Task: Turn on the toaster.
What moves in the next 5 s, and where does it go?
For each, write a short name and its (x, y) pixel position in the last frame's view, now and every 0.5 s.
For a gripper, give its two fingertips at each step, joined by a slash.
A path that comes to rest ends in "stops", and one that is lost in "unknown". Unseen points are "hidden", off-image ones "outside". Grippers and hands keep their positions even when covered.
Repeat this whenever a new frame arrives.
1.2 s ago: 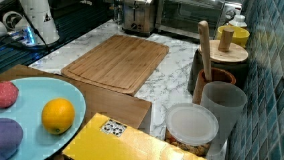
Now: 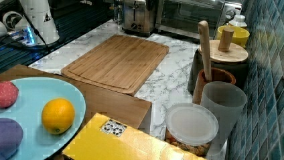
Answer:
toaster lever: (134, 7) (134, 7) (134, 7) (134, 7) (134, 7) (134, 7) (134, 7) (134, 8) (133, 11) (133, 15) (133, 18)
robot gripper: outside outside outside outside outside outside outside (131, 4)/(134, 5) (131, 8)/(134, 9) (131, 12)/(134, 13) (132, 16)/(135, 16)

